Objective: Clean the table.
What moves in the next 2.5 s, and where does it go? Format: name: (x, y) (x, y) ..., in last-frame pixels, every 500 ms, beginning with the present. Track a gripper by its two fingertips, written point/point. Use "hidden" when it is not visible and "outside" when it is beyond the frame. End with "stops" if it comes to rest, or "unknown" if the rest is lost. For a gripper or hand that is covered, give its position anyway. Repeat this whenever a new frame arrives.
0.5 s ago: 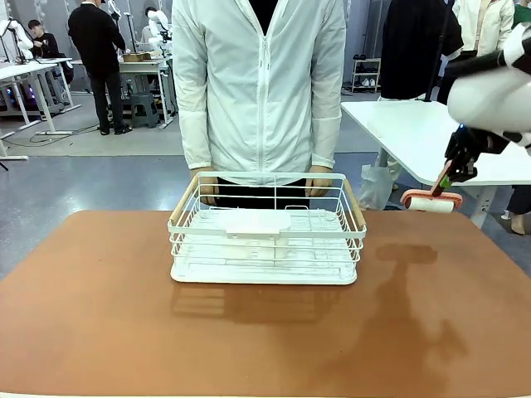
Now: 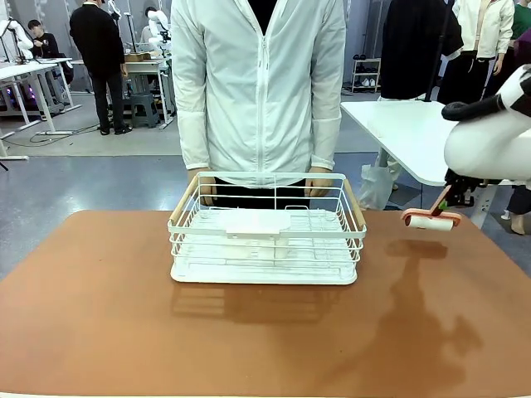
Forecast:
pink lint roller: (431, 216) (424, 225) (421, 229) (421, 231) (421, 234) (422, 237)
robot's right gripper: (444, 207)/(443, 200) (433, 218)/(433, 212) (436, 225)/(433, 209) (452, 229)/(443, 204) (458, 229)/(444, 202) (459, 227)/(446, 200)

